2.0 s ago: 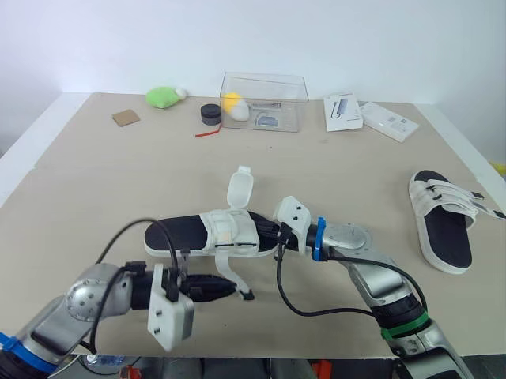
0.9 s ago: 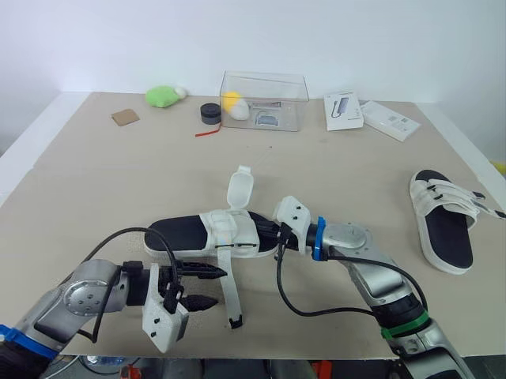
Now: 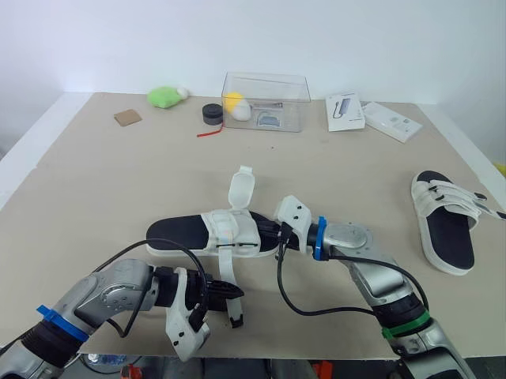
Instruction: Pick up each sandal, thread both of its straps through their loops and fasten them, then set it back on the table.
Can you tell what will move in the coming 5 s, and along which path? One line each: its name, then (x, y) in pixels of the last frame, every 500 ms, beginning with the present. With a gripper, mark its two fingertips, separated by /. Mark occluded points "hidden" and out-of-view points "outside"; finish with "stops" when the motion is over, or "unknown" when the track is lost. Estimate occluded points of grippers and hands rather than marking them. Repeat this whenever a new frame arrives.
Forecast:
left gripper: (244, 293)/(238, 295) (232, 284)/(229, 291) (236, 207)/(239, 208) (217, 189)/(221, 186) (219, 186)/(222, 183) (222, 195)/(225, 193) (221, 204)/(225, 203) (214, 199)/(228, 205) (196, 171)/(213, 179) (208, 173)/(220, 195) (228, 175)/(233, 202)

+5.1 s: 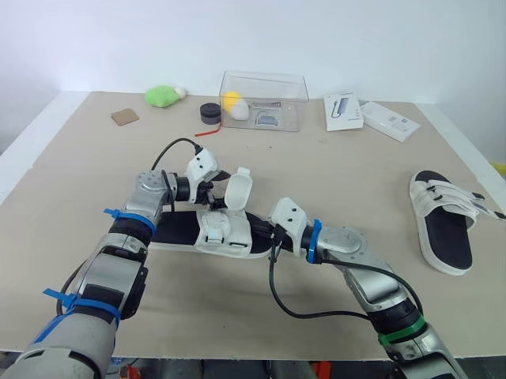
left gripper: (232, 175)/(236, 202) (239, 164)/(240, 171) (243, 174)/(244, 180) (247, 188)/(250, 199) (249, 193)/(254, 210) (245, 162)/(252, 190) (244, 162)/(253, 182) (250, 196)/(258, 193) (255, 205)/(262, 202) (257, 208)/(262, 206) (259, 211)/(262, 210)

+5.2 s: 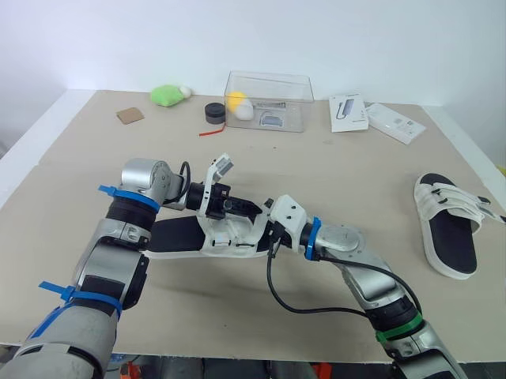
left gripper: (259, 212)/(263, 212) (243, 196)/(244, 198) (230, 186)/(229, 189) (232, 201)/(230, 203) (234, 215)/(231, 217) (237, 225)/(233, 226) (242, 226)/(238, 227) (237, 202)/(233, 220) (229, 173)/(227, 212) (230, 197)/(235, 228) (233, 211)/(239, 227)

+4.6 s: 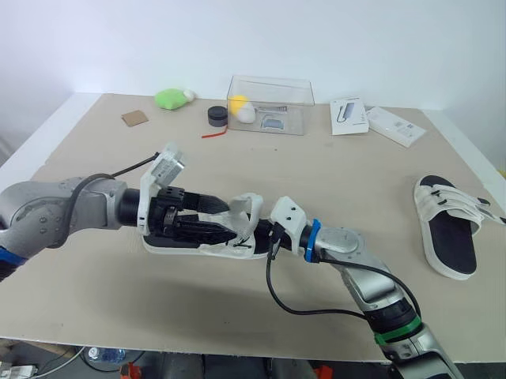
left gripper: (230, 208)/(237, 235) (233, 212)/(239, 226) (237, 216)/(241, 217) (238, 224)/(244, 223) (240, 231)/(246, 231) (241, 226)/(247, 225) (239, 232)/(244, 232) (240, 226)/(246, 229) (241, 221)/(248, 225) (240, 222)/(247, 226) (232, 230)/(238, 235)

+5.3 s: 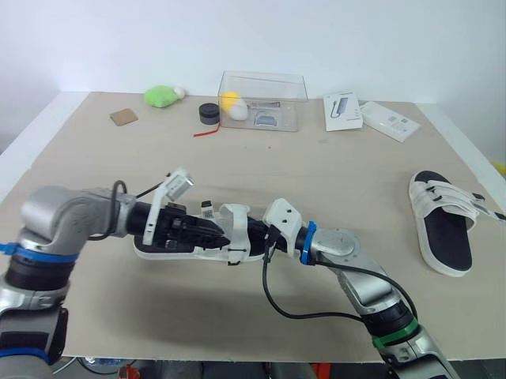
left gripper: (224, 232)/(231, 242) (215, 252)/(227, 279) (229, 260)/(240, 279) (239, 267)/(241, 270) (230, 302)/(232, 306) (186, 256)/(195, 292) (213, 262)/(203, 295) (236, 279)/(225, 296) (238, 285)/(233, 289) (234, 260)/(233, 263) (236, 219)/(239, 219)

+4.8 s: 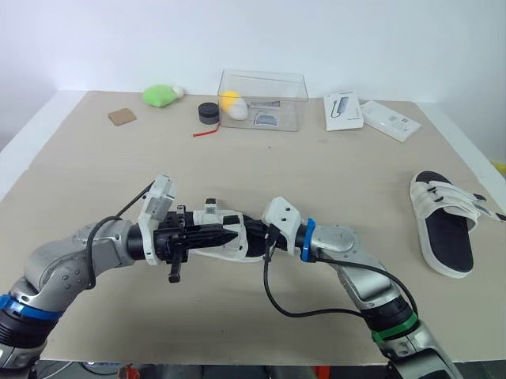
white sandal with black insole: (206, 234) (204, 230) (207, 229) (207, 230) (206, 230) (206, 231) (206, 232) (208, 230) (213, 222) (216, 218) (217, 218)
left gripper: (235, 233)/(238, 235) (237, 199)/(240, 197) (239, 199)/(242, 197) (231, 198)/(240, 203) (224, 197)/(239, 208) (211, 193)/(218, 213) (197, 189)/(193, 218) (195, 194)/(189, 231) (197, 192)/(196, 233) (207, 186)/(199, 226) (218, 195)/(204, 227)
right gripper: (244, 223)/(245, 232) (243, 223)/(244, 231) (244, 224)/(246, 233) (244, 225)/(246, 233) (244, 225)/(246, 234) (254, 216)/(250, 229) (266, 205)/(256, 224) (276, 189)/(264, 215) (282, 176)/(272, 210) (282, 172)/(273, 208) (280, 169)/(271, 207)

